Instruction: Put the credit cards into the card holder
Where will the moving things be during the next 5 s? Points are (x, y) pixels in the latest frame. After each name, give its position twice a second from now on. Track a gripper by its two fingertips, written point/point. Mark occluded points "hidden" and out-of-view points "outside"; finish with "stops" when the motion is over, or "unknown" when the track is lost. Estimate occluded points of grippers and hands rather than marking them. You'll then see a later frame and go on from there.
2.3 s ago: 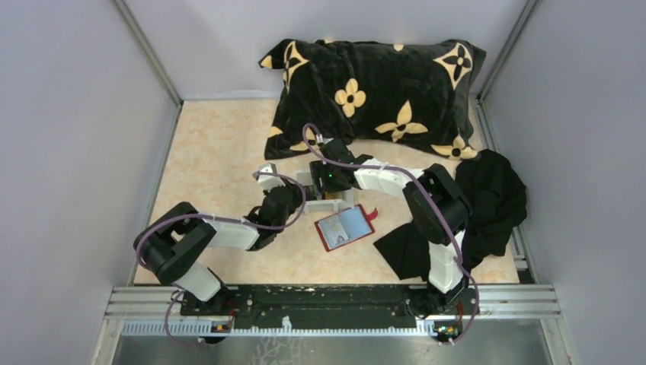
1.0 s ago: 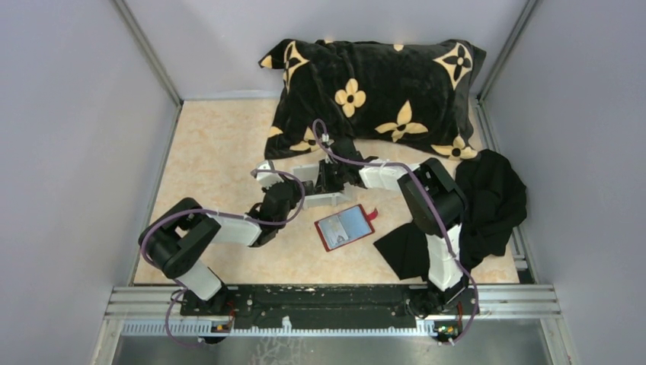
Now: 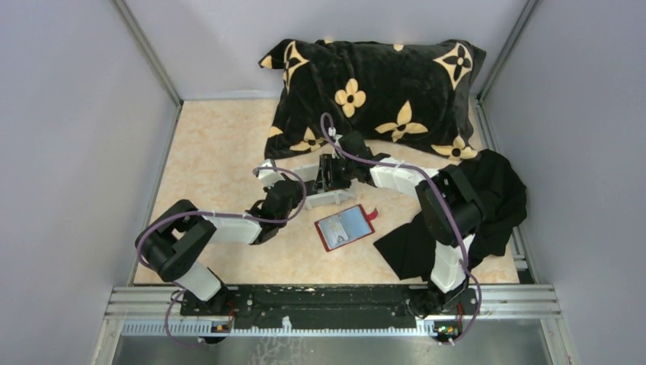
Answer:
robot's left gripper: (298, 185)/(299, 184) (299, 184)/(300, 183) (295, 181)/(296, 181) (293, 180)/(294, 179) (295, 180)/(296, 179) (297, 180)/(299, 180) (298, 181)/(299, 180) (296, 188)/(302, 184) (289, 189)/(302, 183) (287, 177)/(303, 170) (284, 171)/(299, 162)
robot's right gripper: (314, 189)/(325, 188) (308, 190)/(320, 190) (300, 186)/(309, 187) (304, 186)/(307, 186) (296, 187)/(300, 187) (297, 194)/(301, 194) (305, 191)/(306, 191) (314, 192)/(314, 192) (318, 190)/(319, 189) (321, 187)/(321, 186) (323, 190)/(324, 189)

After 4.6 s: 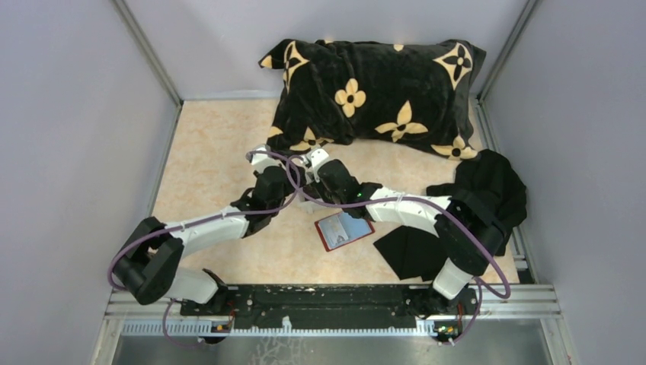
robot's left gripper: (286, 175)/(302, 168) (286, 171)/(300, 161) (298, 177)/(306, 166) (309, 175)/(315, 164) (315, 184)/(319, 176) (319, 187)/(319, 187) (318, 184)/(318, 184) (315, 181)/(315, 181) stops
robot's right gripper: (322, 189)/(323, 188) (323, 192)/(324, 191) (322, 191)/(323, 191) (321, 188)/(322, 187) (320, 187)/(321, 187) (325, 192)/(326, 191) (325, 191)/(334, 183) (330, 180)/(343, 175) (327, 174)/(338, 174) (322, 175)/(331, 178) (323, 177)/(330, 180)

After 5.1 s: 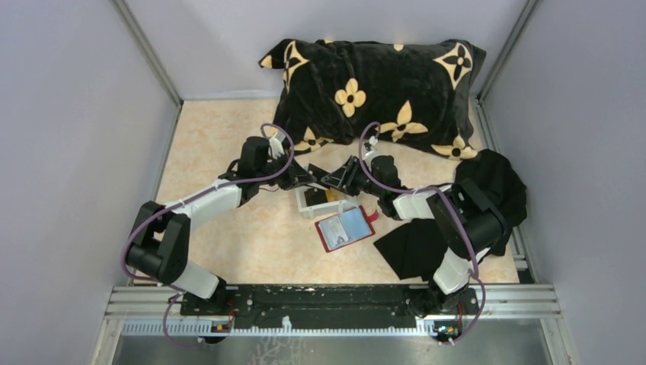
black credit card: (320, 174) (320, 174) (328, 172) (332, 192) (333, 192) (332, 191) (330, 191) (329, 191) (327, 191) (335, 196) (344, 201)
grey credit card: (316, 186) (316, 186) (321, 186) (321, 195) (321, 194) (320, 194) (318, 195) (318, 196) (320, 197) (328, 201) (334, 204)
robot's left gripper: (316, 179)/(316, 179) (314, 180)/(315, 179) (311, 180)/(316, 177) (312, 181)/(316, 179) (311, 182)/(313, 181) (311, 183)/(311, 183) (304, 186)/(304, 186) (297, 173)/(297, 173) (288, 195)/(295, 193) (293, 194)/(301, 191) (307, 194)/(316, 192)
robot's right gripper: (323, 178)/(328, 182) (327, 179)/(329, 181) (333, 181)/(335, 182) (335, 185)/(336, 185) (332, 174)/(344, 175) (322, 191)/(338, 187) (317, 191)/(333, 184) (316, 192)/(332, 185) (321, 191)/(325, 189) (332, 192)/(332, 192) (337, 201)/(337, 201)

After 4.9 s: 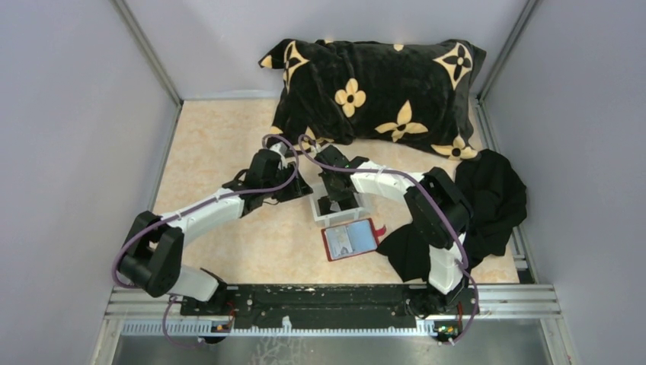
white plastic tray: (336, 201) (338, 199) (339, 198) (334, 193) (329, 189) (327, 188) (326, 188) (326, 188) (324, 187) (327, 185) (331, 185)
grey credit card: (334, 205) (335, 202) (335, 199) (328, 196) (321, 194) (318, 191) (315, 189) (315, 191) (311, 192) hidden hidden
robot's left gripper: (303, 193)/(312, 190) (323, 191)/(323, 191) (315, 186)/(315, 186) (309, 181)/(309, 181) stops
robot's right gripper: (336, 199)/(336, 199) (341, 202)/(341, 202) (348, 196)/(354, 195) (338, 193)/(353, 188) (330, 195)/(348, 189) (331, 193)/(341, 189) (335, 187)/(340, 185) (334, 181)/(346, 177) (329, 187)/(346, 181) (333, 182)/(346, 178) (338, 179)/(350, 175)

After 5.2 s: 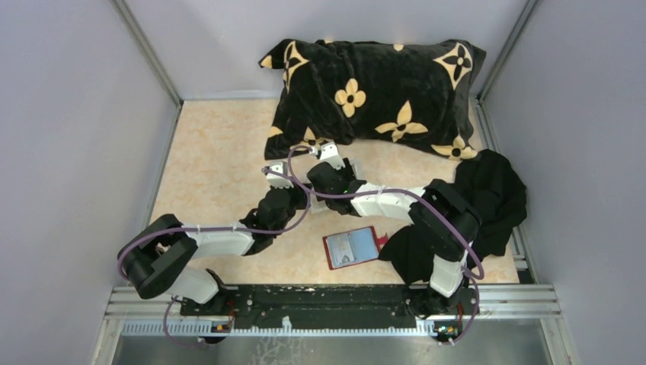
robot's right gripper: (341, 179)/(352, 175) (346, 178)/(358, 175) (357, 173)/(369, 169) (337, 183)/(354, 176) (329, 182)/(348, 177) (325, 185)/(345, 179) (325, 183)/(340, 179) (339, 178)/(345, 177) (338, 177)/(350, 174) (336, 180)/(352, 176) (345, 176)/(351, 174)

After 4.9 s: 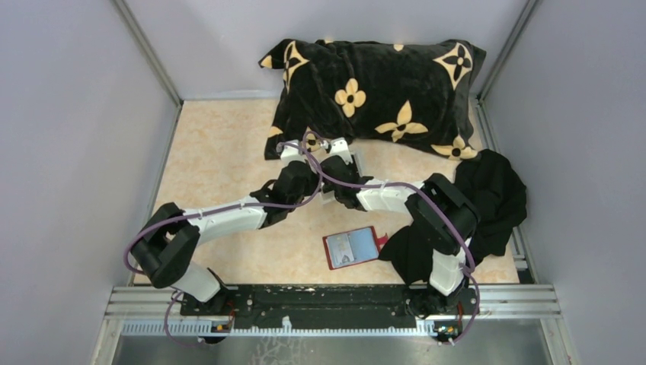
white plastic tray: (340, 178) (342, 179) (348, 184) (351, 186) (351, 185) (351, 185) (347, 183) (342, 180) stops
black credit card: hidden hidden hidden hidden hidden hidden hidden hidden (351, 179) (358, 163) (348, 193)
grey credit card: hidden hidden hidden (343, 194) (344, 193) (344, 193) (340, 191) (336, 186) stops
robot's left gripper: (318, 177)/(318, 177) (322, 179)/(322, 179) (326, 181)/(326, 181) (328, 180)/(328, 180) (328, 181)/(328, 181) (327, 181)/(327, 181) (325, 179)/(325, 179) (310, 174)/(316, 172) (306, 160)/(320, 158) (316, 175)/(326, 175) (333, 183)/(337, 185)
robot's right gripper: (344, 176)/(353, 174) (348, 175)/(350, 175) (354, 173)/(356, 172) (366, 173)/(367, 173) (375, 173)/(376, 173) (371, 176)/(372, 175) (368, 178)/(369, 178) (360, 170)/(361, 170) (358, 161)/(358, 161) (361, 159)/(361, 159) (351, 190)/(351, 190)

